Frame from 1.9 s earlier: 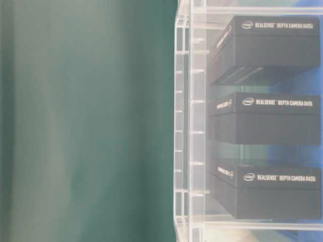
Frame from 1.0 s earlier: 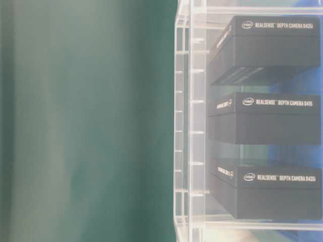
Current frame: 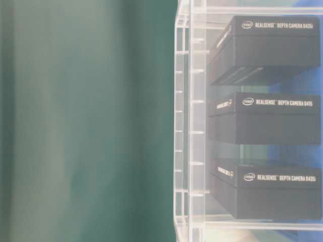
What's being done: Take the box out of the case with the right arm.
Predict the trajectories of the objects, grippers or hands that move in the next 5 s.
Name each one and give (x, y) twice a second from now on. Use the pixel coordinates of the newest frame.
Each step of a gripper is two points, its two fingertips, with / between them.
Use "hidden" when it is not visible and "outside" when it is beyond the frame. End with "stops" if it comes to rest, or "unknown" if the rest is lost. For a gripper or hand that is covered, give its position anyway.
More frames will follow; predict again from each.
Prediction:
robot's right gripper: outside outside outside outside outside outside outside outside outside outside (136, 60)/(141, 0)

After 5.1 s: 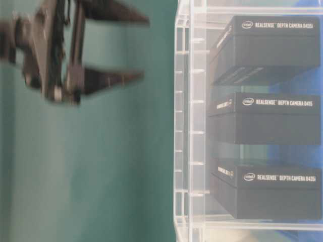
robot's right gripper: (138, 81)/(144, 21) (144, 149)/(153, 89) (147, 155)/(156, 95) (148, 155)/(158, 96) (150, 155)/(159, 96) (154, 155)/(162, 96) (155, 156)/(163, 96) (156, 155)/(164, 97) (184, 153)/(189, 95) (224, 154)/(228, 97) (241, 157)/(246, 98)

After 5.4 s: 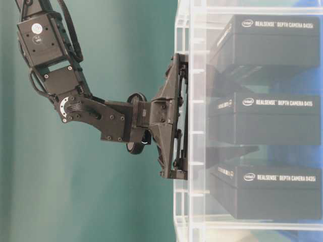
black RealSense D415 box: (266, 118) (267, 117) (210, 115) (154, 113) (107, 112) (99, 111) stops
robot's right gripper: (245, 156)/(251, 97) (250, 139)/(252, 96) (239, 138)/(240, 95) (163, 138)/(163, 96) (103, 134)/(104, 93) (99, 135)/(101, 93) stops

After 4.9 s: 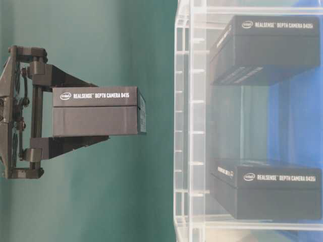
black RealSense D415 box: (99, 111) (94, 113) (88, 115) (82, 92) (75, 63) (74, 54) (193, 63) (285, 75) (308, 84) (307, 87) (306, 87)
robot's right gripper: (99, 135)/(101, 93) (99, 135)/(101, 93) (93, 142)/(96, 96) (72, 130)/(75, 65) (46, 110)/(54, 23) (50, 105)/(55, 19) (151, 131)/(156, 47) outside outside outside (239, 127)/(253, 20)

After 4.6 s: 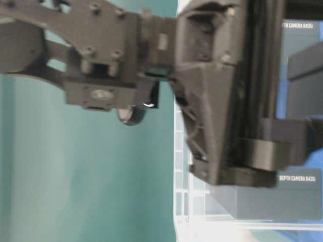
robot's right gripper: outside (203, 130)/(217, 25) (154, 131)/(166, 31) (130, 38)/outside outside outside outside outside outside outside (135, 59)/(144, 6)

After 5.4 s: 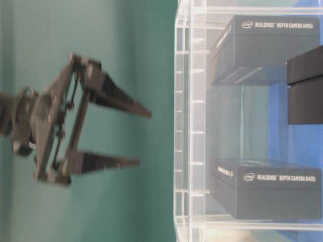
robot's right gripper: (132, 160)/(144, 105) (147, 203)/(161, 148) (147, 206)/(161, 147) (146, 211)/(162, 152) (147, 212)/(163, 154) (148, 213)/(165, 155) (148, 213)/(165, 155) (148, 213)/(165, 155) (169, 215)/(183, 156) (218, 211)/(224, 151) (240, 212)/(249, 153)

